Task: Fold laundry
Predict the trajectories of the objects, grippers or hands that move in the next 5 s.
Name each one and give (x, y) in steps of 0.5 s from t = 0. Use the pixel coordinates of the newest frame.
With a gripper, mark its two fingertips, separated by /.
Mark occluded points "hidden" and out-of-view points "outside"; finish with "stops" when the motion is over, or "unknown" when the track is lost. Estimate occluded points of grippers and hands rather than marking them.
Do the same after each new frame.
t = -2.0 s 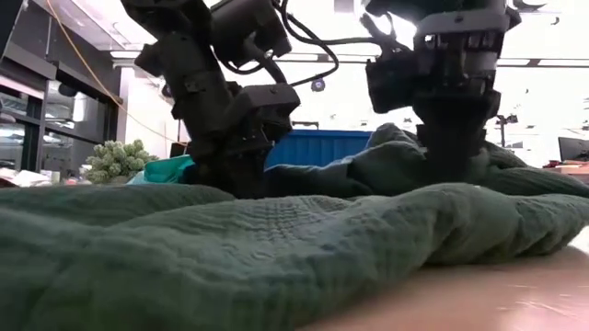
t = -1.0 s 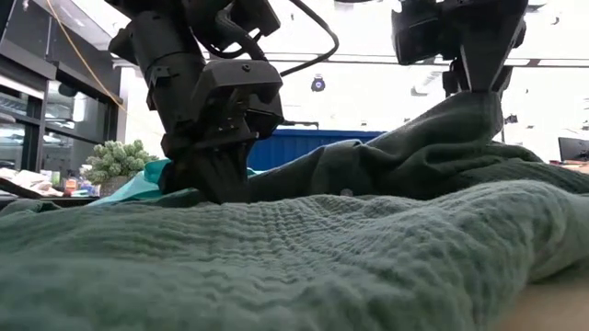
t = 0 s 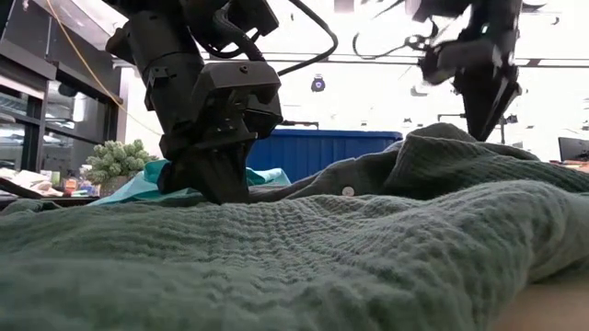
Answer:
dark green button shirt: (308, 245) (308, 245) (310, 243) (309, 242) (309, 241) (306, 245) (306, 245) (311, 245) (311, 240) (294, 222) (299, 243)
left gripper: (232, 214)/(244, 212) (231, 214)/(243, 212) (235, 217)/(248, 215) (209, 176)/(252, 183) (183, 134)/(255, 150) (179, 123)/(266, 136) (201, 167)/(308, 164) (220, 196)/(328, 192) (192, 211)/(286, 225) (207, 210)/(299, 225) (214, 200)/(318, 206)
right gripper: (480, 143)/(497, 122) (456, 170)/(486, 163) (460, 163)/(473, 161) (459, 138)/(500, 134) (458, 114)/(528, 107) (442, 71)/(521, 57) (455, 106)/(525, 78) (466, 145)/(543, 111) (439, 147)/(519, 122) (405, 170)/(469, 152) (425, 179)/(479, 160)

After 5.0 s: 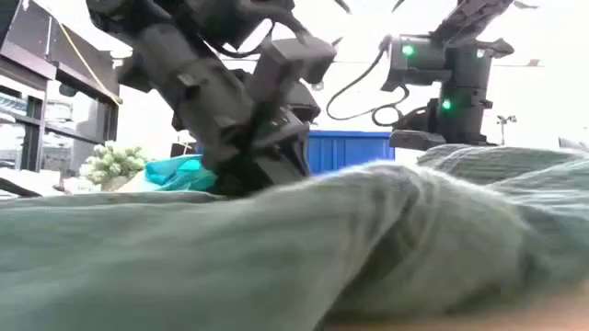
dark green button shirt: (299, 243) (230, 235) (230, 235) (230, 235) (230, 235) (230, 235) (230, 235) (270, 235) (334, 240) (326, 246) (318, 252)
left gripper: (214, 200)/(318, 206) (232, 193)/(335, 199) (196, 173)/(294, 184) (160, 154)/(252, 170) (150, 155)/(248, 174) (139, 156)/(244, 178) (133, 156)/(242, 181) (131, 154)/(234, 187) (149, 150)/(239, 185) (187, 151)/(272, 171) (225, 153)/(306, 157)
right gripper: (425, 179)/(479, 160) (412, 157)/(481, 125) (468, 175)/(531, 139) (525, 192)/(580, 153) (517, 192)/(552, 157) (510, 192)/(524, 160) (500, 193)/(497, 165) (529, 181)/(538, 174) (565, 153)/(578, 147) (558, 161)/(579, 147) (552, 169)/(580, 147)

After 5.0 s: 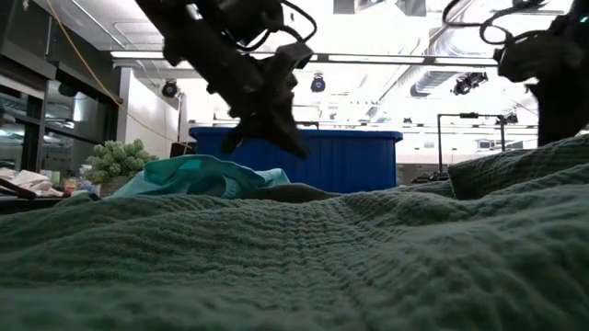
dark green button shirt: (318, 252) (318, 252) (318, 252) (318, 252) (320, 251) (320, 251) (320, 251) (313, 249) (304, 246) stops
left gripper: (225, 153)/(306, 157) (238, 159)/(309, 179) (251, 165)/(313, 201) (251, 161)/(311, 206) (243, 150)/(306, 201) (243, 144)/(313, 193) (248, 140)/(321, 188) (251, 137)/(318, 184) (254, 134)/(312, 181) (240, 163)/(282, 191) (226, 192)/(251, 202)
right gripper: (552, 169)/(580, 147) (518, 148)/(572, 134) (483, 126)/(564, 122) (445, 139)/(518, 137) (405, 175)/(447, 170) (405, 189)/(430, 185) (408, 192)/(421, 190) (419, 169)/(429, 167) (433, 141)/(442, 139) (439, 151)/(449, 149) (446, 161)/(456, 159)

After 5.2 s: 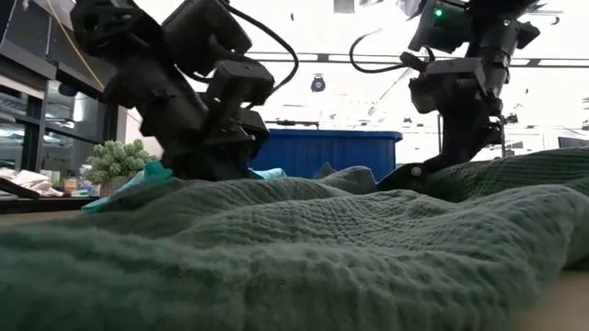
left gripper: (221, 204)/(239, 206) (211, 206)/(225, 208) (212, 206)/(226, 208) (215, 207)/(230, 209) (214, 207)/(229, 209) (214, 207)/(229, 209) (213, 207)/(228, 209) (213, 198)/(236, 200) (214, 174)/(257, 177) (214, 151)/(277, 154) (251, 145)/(317, 151)
right gripper: (448, 165)/(459, 163) (423, 161)/(470, 139) (405, 184)/(449, 168) (391, 187)/(435, 165) (390, 187)/(428, 168) (392, 189)/(419, 177) (392, 187)/(410, 182) (399, 172)/(415, 167) (415, 137)/(442, 124) (431, 101)/(468, 80) outside

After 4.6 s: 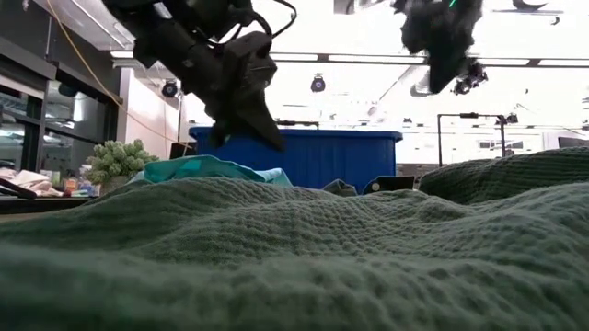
dark green button shirt: (308, 250) (308, 250) (308, 250) (288, 238) (268, 226) (248, 214) (248, 214) (248, 214) (260, 219) (319, 242) (331, 246)
left gripper: (214, 146)/(282, 150) (260, 144)/(326, 151) (286, 161)/(362, 193) (272, 147)/(340, 181) (259, 133)/(318, 170) (245, 119)/(295, 158) (229, 114)/(291, 153) (213, 110)/(287, 148) (204, 106)/(285, 144) (223, 105)/(294, 146) (266, 156)/(338, 187)
right gripper: (434, 94)/(473, 72) outside outside outside outside outside outside outside (483, 208)/(479, 192) (571, 134)/(571, 132) (587, 125)/(587, 124)

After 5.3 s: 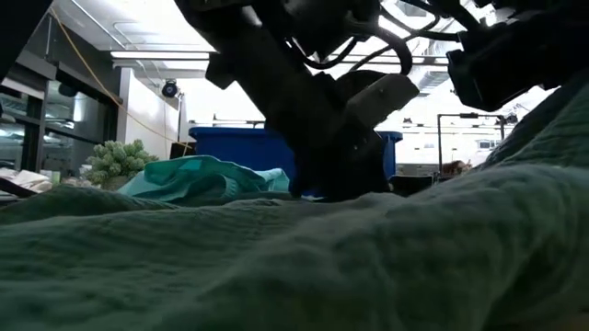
dark green button shirt: (331, 246) (327, 246) (327, 247) (327, 248) (327, 249) (327, 250) (326, 250) (321, 251) (309, 247) (279, 227) (290, 220)
left gripper: (295, 195)/(370, 217) (329, 206)/(366, 215) (334, 207)/(358, 212) (331, 206)/(348, 208) (308, 174)/(345, 189) (274, 116)/(357, 133) (238, 112)/(358, 118) (184, 159)/(314, 190) (158, 202)/(273, 246) (228, 224)/(251, 234) (239, 219)/(255, 224)
right gripper: (587, 129)/(587, 127) outside outside outside outside (587, 149)/(573, 125) (564, 126)/(580, 109) (497, 167)/(534, 147) (440, 197)/(496, 172) (427, 174)/(493, 136) (439, 120)/(500, 90)

